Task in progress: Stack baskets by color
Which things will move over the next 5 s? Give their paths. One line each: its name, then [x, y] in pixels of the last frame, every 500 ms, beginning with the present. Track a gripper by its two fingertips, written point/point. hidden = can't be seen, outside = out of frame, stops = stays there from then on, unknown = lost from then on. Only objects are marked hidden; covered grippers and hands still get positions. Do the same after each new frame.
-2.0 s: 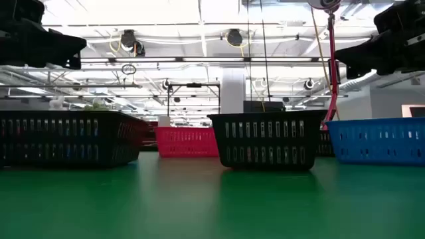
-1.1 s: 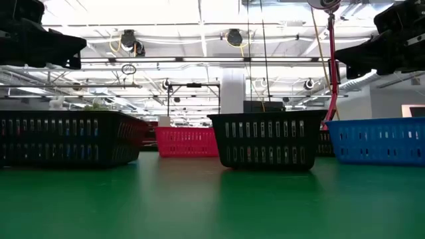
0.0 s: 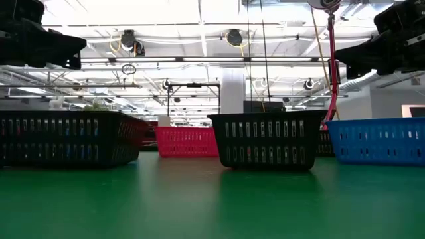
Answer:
robot's left gripper: [84, 43]/[81, 42] [84, 43]/[81, 42] [84, 43]/[81, 42] [84, 43]/[81, 42] [84, 40]/[81, 39] [84, 35]/[81, 33] outside outside outside outside outside
robot's right gripper: [339, 60]/[339, 60] [339, 60]/[339, 60] [339, 60]/[339, 60] [339, 60]/[339, 60] [339, 60]/[339, 60] [339, 60]/[339, 60] [339, 60]/[339, 60] [338, 56]/[338, 56] [338, 39]/[338, 39] outside outside

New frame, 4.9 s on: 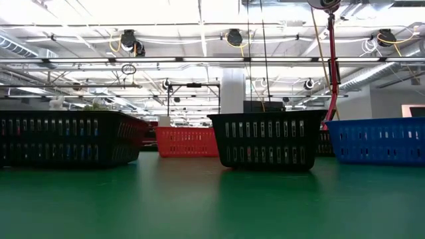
red plastic basket: [190, 142] [190, 142] [190, 142] [190, 142] [190, 142] [190, 142] [190, 142] [189, 142] [189, 141] [197, 114] [204, 94]
robot's left gripper: outside outside outside [181, 15]/[180, 11] [198, 29]/[197, 25] [194, 42]/[194, 39] [196, 77]/[199, 76] [188, 119]/[189, 121] [185, 136]/[184, 138] [188, 106]/[187, 106] [180, 88]/[179, 89]
robot's right gripper: outside outside [291, 11]/[291, 11] [290, 19]/[290, 19] [293, 36]/[293, 36] [293, 36]/[293, 36] [293, 38]/[293, 38] [293, 37]/[293, 37] [294, 38]/[294, 38] [290, 36]/[290, 36] [251, 22]/[250, 24]

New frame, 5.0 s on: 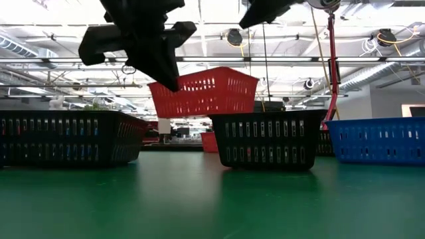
red plastic basket: [204, 94] [225, 48] [240, 20] [238, 31] [244, 32] [254, 28] [263, 25] [274, 17] hidden hidden hidden
robot's left gripper: [180, 88]/[179, 89] [182, 51]/[181, 51] [203, 22]/[201, 23] [199, 33]/[198, 34] [206, 33]/[205, 34] [211, 25]/[210, 26] [220, 18]/[217, 21] outside outside outside outside
robot's right gripper: [251, 22]/[250, 24] outside outside/[250, 0] [229, 40]/[228, 44] [228, 40]/[226, 45] [235, 50]/[232, 53] [242, 51]/[241, 52] [279, 23]/[279, 24] outside outside outside

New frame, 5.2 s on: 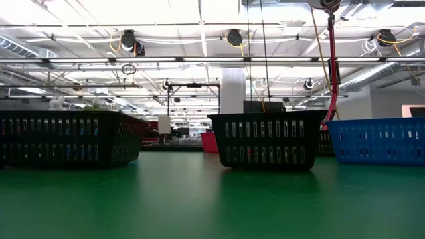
robot's left gripper: outside outside outside outside outside outside outside outside [190, 0]/outside [156, 56]/[152, 56] [127, 82]/[124, 87]
robot's right gripper: outside outside outside outside outside outside outside outside [362, 13]/[354, 22] [341, 29]/[336, 35] [338, 36]/[334, 42]

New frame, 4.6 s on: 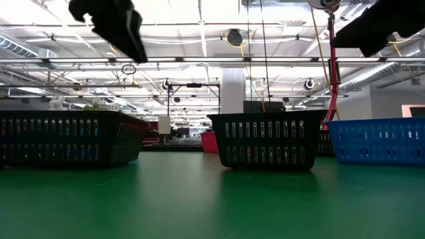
blue plastic basket: [100, 143] [100, 143] [100, 143] [100, 143] [100, 143] [100, 143] [102, 143] [103, 139] [105, 130] [107, 99] [81, 59]
robot's left gripper: [147, 63]/[142, 65] [123, 89]/[121, 94] [93, 105]/[85, 109] [89, 112]/[79, 116] [128, 113]/[122, 117] [129, 130]/[122, 134] [130, 135]/[127, 136] [125, 134]/[125, 134] [123, 110]/[122, 111] [120, 70]/[120, 70] [89, 36]/[89, 36]

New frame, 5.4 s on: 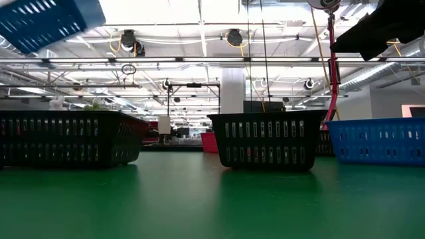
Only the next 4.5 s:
blue plastic basket: [45, 15] [28, 2] hidden hidden hidden hidden hidden hidden hidden hidden
robot's left gripper: [61, 4]/[61, 4] outside outside outside outside outside outside outside outside outside
robot's right gripper: [339, 37]/[334, 43] [339, 37]/[334, 43] [340, 33]/[335, 40] [337, 18]/[331, 25] stops

